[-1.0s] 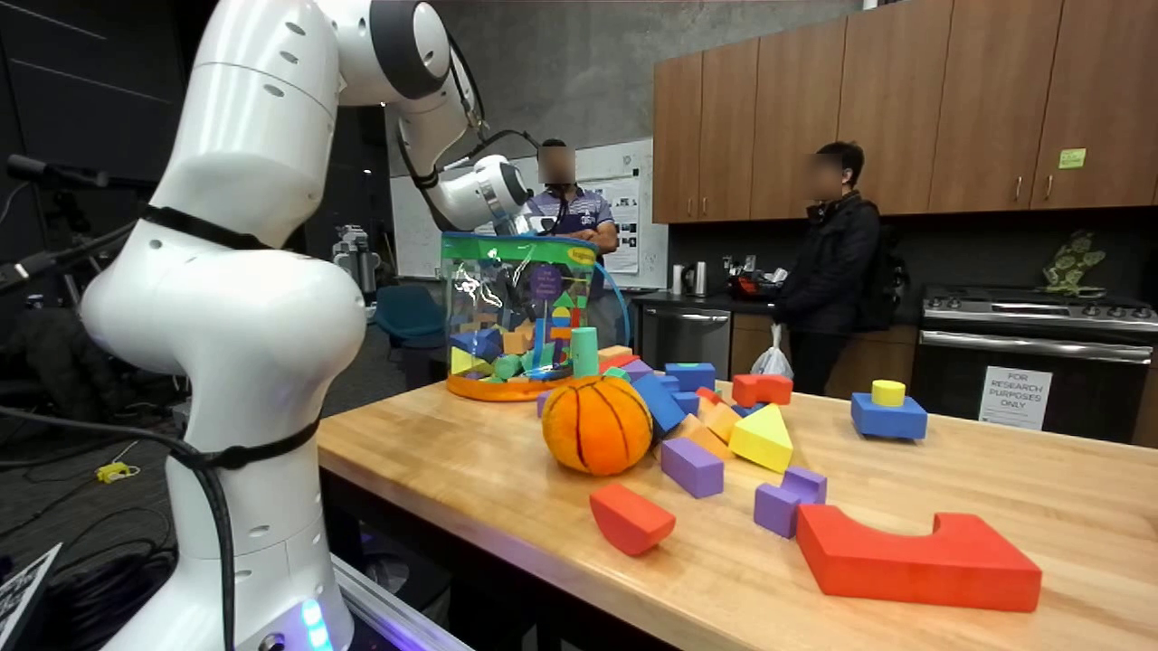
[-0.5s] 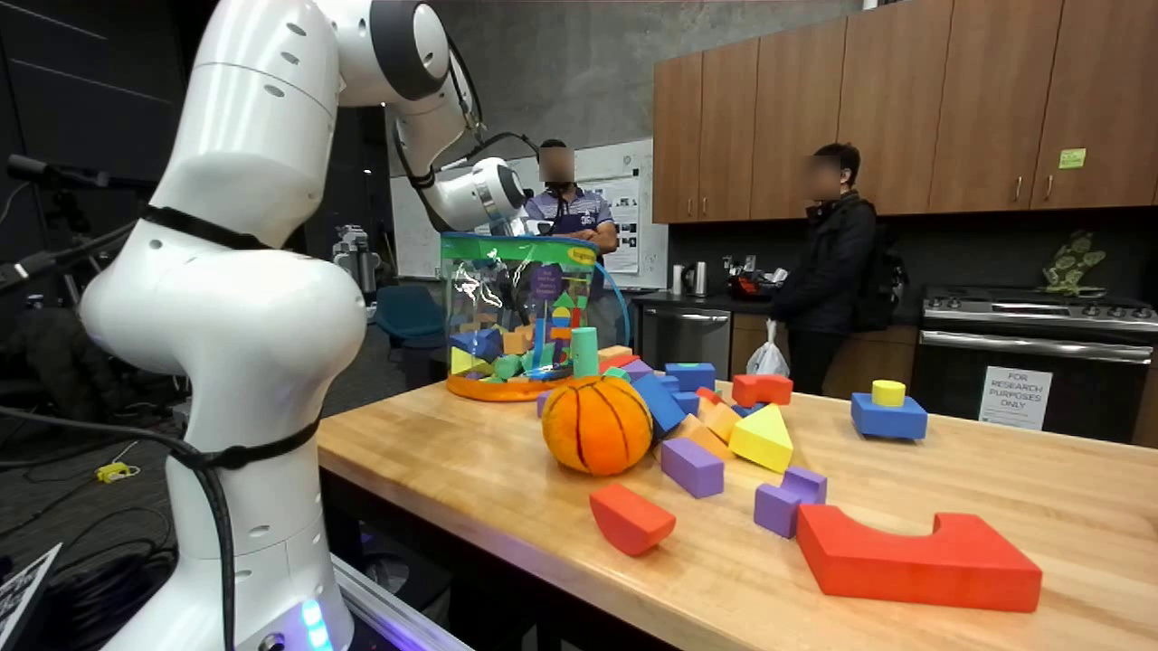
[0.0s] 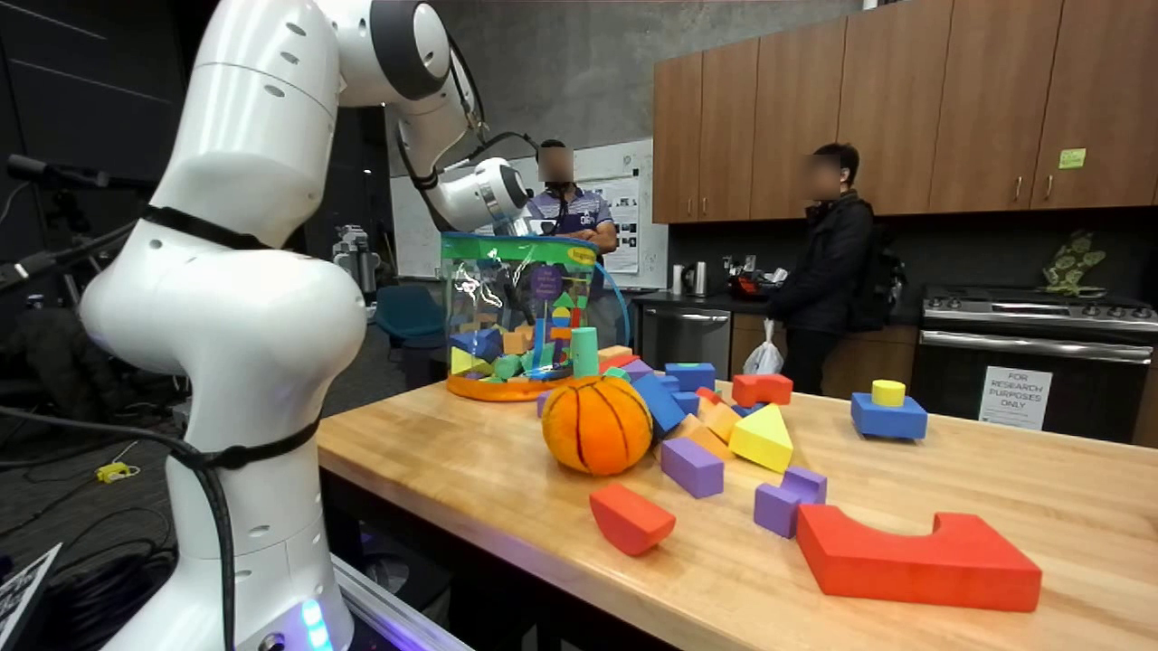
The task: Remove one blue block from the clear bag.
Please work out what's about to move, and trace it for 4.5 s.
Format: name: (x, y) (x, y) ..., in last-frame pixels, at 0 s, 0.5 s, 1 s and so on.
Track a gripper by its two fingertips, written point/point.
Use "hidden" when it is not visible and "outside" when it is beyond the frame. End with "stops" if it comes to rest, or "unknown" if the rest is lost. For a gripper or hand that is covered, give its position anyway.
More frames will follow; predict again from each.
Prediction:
blue triangular block: (537, 351) (537, 351) (537, 351) (539, 338) (544, 317) (567, 269) (577, 212) (593, 169) (637, 194) (680, 231)
gripper: (567, 311)/(534, 323) (573, 310)/(541, 323) (567, 318)/(548, 326) (566, 317)/(549, 324) (567, 287)/(553, 294) (574, 234)/(561, 243) (579, 180)/(569, 191) (589, 156)/(580, 167) (631, 182)/(623, 192) (687, 235)/(676, 241)

